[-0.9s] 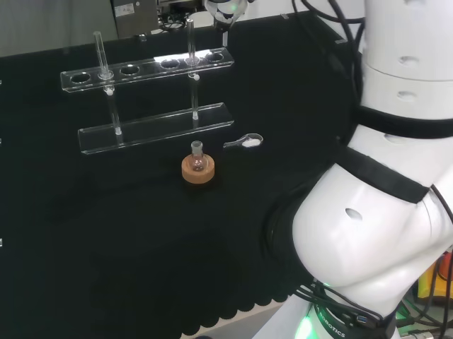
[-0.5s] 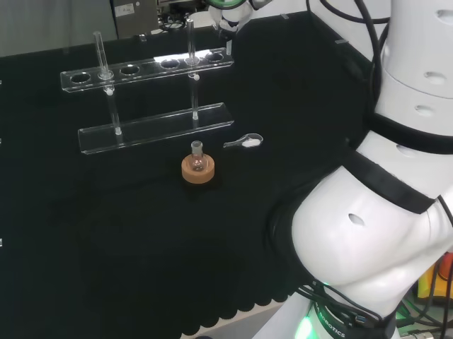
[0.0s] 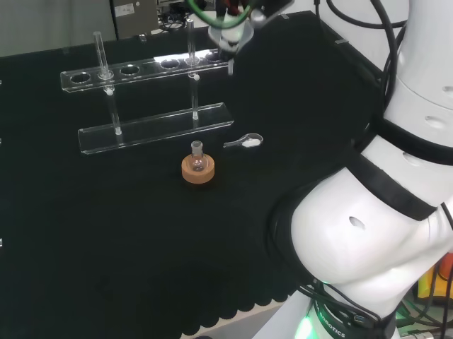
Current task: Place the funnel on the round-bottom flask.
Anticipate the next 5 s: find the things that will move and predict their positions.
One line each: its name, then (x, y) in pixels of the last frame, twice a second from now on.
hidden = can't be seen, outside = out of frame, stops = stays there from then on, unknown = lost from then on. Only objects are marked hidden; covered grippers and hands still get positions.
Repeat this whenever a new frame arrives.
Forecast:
clear glass funnel: (231, 40) (199, 78) (194, 64) (209, 70) (213, 90) (207, 98) (201, 102) (197, 105) (193, 108) (192, 110) (193, 112)
robot's hand: (225, 37) (200, 75) (192, 59) (210, 60) (210, 90) (204, 95) (202, 97) (192, 102) (187, 106) (187, 107) (188, 111)

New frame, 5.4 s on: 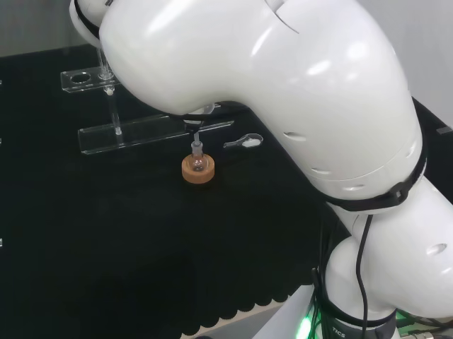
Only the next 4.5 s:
clear glass funnel: (194, 113) (195, 114) (196, 116) (197, 117) (197, 119) (197, 121) (197, 123) (197, 125) (197, 126) hidden
robot's hand: (188, 111) (189, 113) (190, 115) (191, 119) (189, 121) (191, 123) (198, 119) (196, 117) (194, 103) (209, 71)

